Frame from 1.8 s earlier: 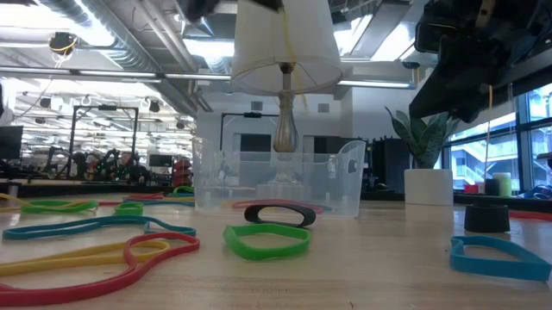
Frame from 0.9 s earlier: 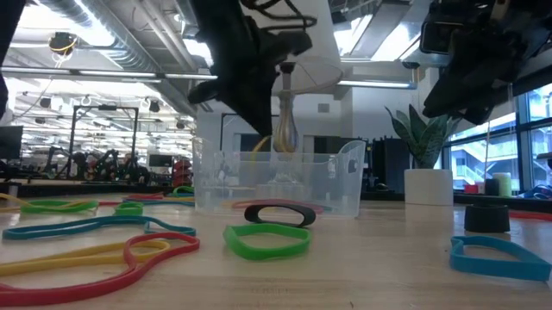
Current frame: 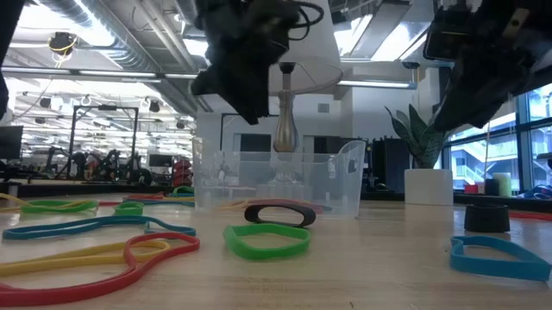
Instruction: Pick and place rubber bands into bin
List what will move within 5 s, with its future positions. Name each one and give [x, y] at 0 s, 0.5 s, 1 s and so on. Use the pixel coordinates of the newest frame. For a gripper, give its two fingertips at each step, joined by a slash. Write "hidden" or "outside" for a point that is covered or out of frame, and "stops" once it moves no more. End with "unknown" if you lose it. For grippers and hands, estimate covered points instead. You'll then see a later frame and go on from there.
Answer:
wide black rubber band: [486, 218] [486, 218] [486, 218] [487, 218] [471, 196] [399, 120] [300, 87] [306, 154] [322, 193] stops
robot's left gripper: [253, 125]/[262, 120] [234, 81]/[235, 79] [193, 31]/[193, 31] [141, 59]/[141, 59] [135, 60]/[135, 60] [142, 58]/[142, 57] stops
robot's right gripper: [438, 125]/[435, 130] [444, 125]/[438, 128] [463, 166]/[460, 168] [474, 200]/[488, 202] [494, 241]/[510, 240] [382, 78]/[383, 79] [303, 97]/[303, 97] [304, 146]/[309, 147] [301, 144]/[316, 148] [314, 103]/[322, 108] [411, 58]/[412, 59]

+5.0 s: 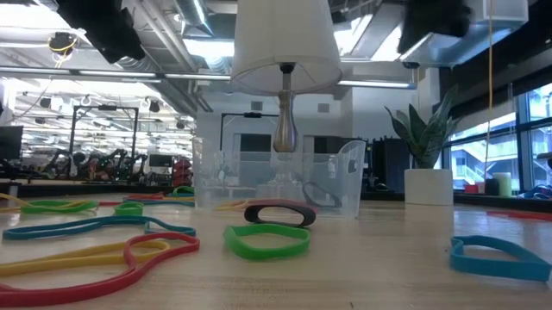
red rubber band: [144, 197] [144, 197] [144, 197] [144, 197] [144, 197] [142, 197] [154, 163] [264, 89] [264, 145] [262, 188] [260, 202]
robot's left gripper: [143, 58]/[143, 58] [171, 76]/[171, 76] [185, 107]/[185, 107] [176, 147]/[177, 147] [151, 186]/[163, 187] [149, 201]/[151, 201] [177, 134]/[177, 134] [254, 48]/[254, 48] [277, 109]/[278, 109] [270, 141]/[279, 142] [291, 105]/[299, 103]
robot's right gripper: [403, 54]/[403, 55] [481, 128]/[481, 129] [514, 139]/[514, 139] [508, 134]/[508, 135] [460, 142]/[460, 142] [439, 147]/[439, 148] [468, 166]/[468, 167] [462, 151]/[462, 151] [476, 150]/[476, 150] [480, 149]/[480, 149] [476, 145]/[476, 146]

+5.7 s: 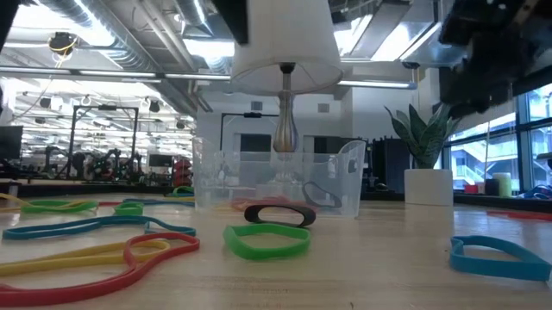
wide blue rubber band: [499, 257] [499, 257] [499, 257] [498, 257] [389, 109] [307, 71] [261, 142] [256, 188] [258, 196] stops
robot's left gripper: [243, 47]/[243, 47] [173, 55]/[173, 55] [146, 74]/[146, 73] [152, 73]/[152, 73] [162, 65]/[162, 65] [169, 61]/[169, 60] [171, 61]/[171, 61] [176, 62]/[176, 62] [176, 62]/[176, 62] [173, 63]/[173, 63] [181, 59]/[181, 59]
robot's right gripper: [444, 99]/[444, 99] [452, 115]/[449, 116] [472, 201]/[446, 199] [484, 277]/[468, 270] [399, 106]/[399, 106] [305, 66]/[305, 66] [262, 137]/[262, 137] [270, 181]/[273, 181] [287, 147]/[299, 150] [351, 51]/[357, 63] [500, 82]/[494, 95]

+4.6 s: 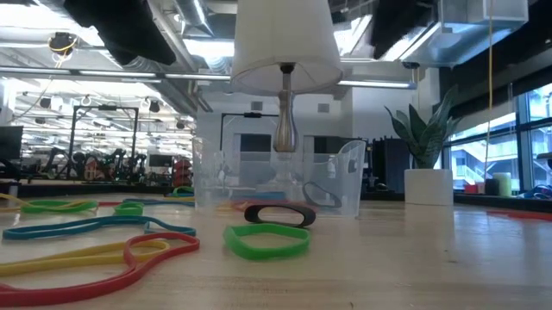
green rubber band: [129, 209] [129, 209] [129, 209] [129, 209] [127, 208] [165, 161] [229, 84] [252, 148] [262, 185] [262, 194] [262, 195]
robot's left gripper: [173, 63]/[173, 63] [185, 62]/[185, 62] [158, 109]/[158, 107] [137, 177]/[136, 180] [124, 218]/[123, 222] [140, 122]/[140, 122] [235, 83]/[235, 83] [258, 163]/[258, 163] [264, 172]/[268, 173] [279, 95]/[283, 91] [233, 80]/[233, 80]
robot's right gripper: [374, 49]/[378, 62] [530, 99]/[521, 110] outside/[547, 165] outside/[548, 169] outside/[548, 167] outside/[547, 167] outside/[544, 168] [550, 152]/[539, 157] [549, 152]/[538, 156] [527, 151]/[518, 156] [462, 117]/[459, 125]

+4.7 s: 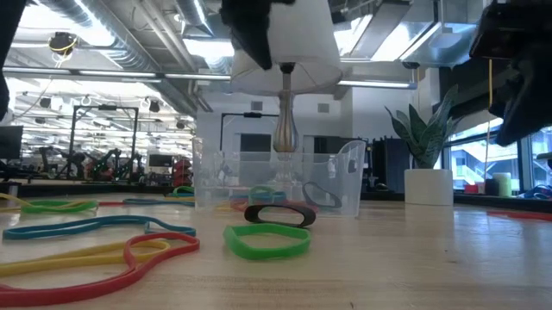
long red rubber band: [528, 215] [528, 215] [528, 215] [528, 215] [528, 215] [513, 207] [374, 120] [276, 121] [285, 193] [287, 199] [286, 201]
robot's left gripper: [267, 69]/[267, 69] [196, 93]/[196, 93] [152, 104]/[152, 104] [148, 107]/[148, 107] [160, 98]/[160, 98] [163, 95]/[163, 95] [164, 96]/[164, 96] [166, 97]/[166, 97] [166, 98]/[166, 98] [166, 98]/[166, 97] [171, 98]/[171, 98]
robot's right gripper: [506, 137]/[499, 143] [426, 117]/[427, 121] [420, 124]/[420, 125] [500, 191]/[518, 190] [520, 230]/[549, 228] [482, 195]/[483, 195] [367, 76]/[367, 76] [297, 92]/[297, 92] [274, 177]/[279, 178] [279, 156]/[298, 160] [356, 111]/[361, 109]

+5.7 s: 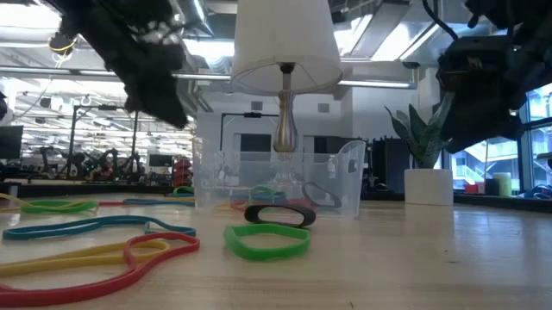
blue rubber band: [181, 195] [181, 195] [181, 195] [181, 195] [169, 176] [183, 167] [220, 174] [257, 180] [271, 185] [270, 189] [270, 192]
robot's left gripper: [183, 129]/[187, 126] [180, 160]/[191, 160] [183, 187]/[191, 188] [175, 197]/[180, 198] [159, 175]/[159, 175] [179, 111]/[179, 111] [249, 98]/[249, 98] [275, 149]/[275, 149] [271, 176]/[276, 176] [242, 117]/[249, 117] [165, 119]/[165, 119]
robot's right gripper: [439, 141]/[446, 153] [423, 141]/[433, 153] [413, 144]/[426, 154] [410, 146]/[424, 155] [411, 146]/[423, 155] [414, 148]/[422, 155] [415, 148]/[423, 155] [423, 152]/[430, 160] [423, 152]/[430, 159] [426, 148]/[432, 157] [417, 104]/[417, 105]

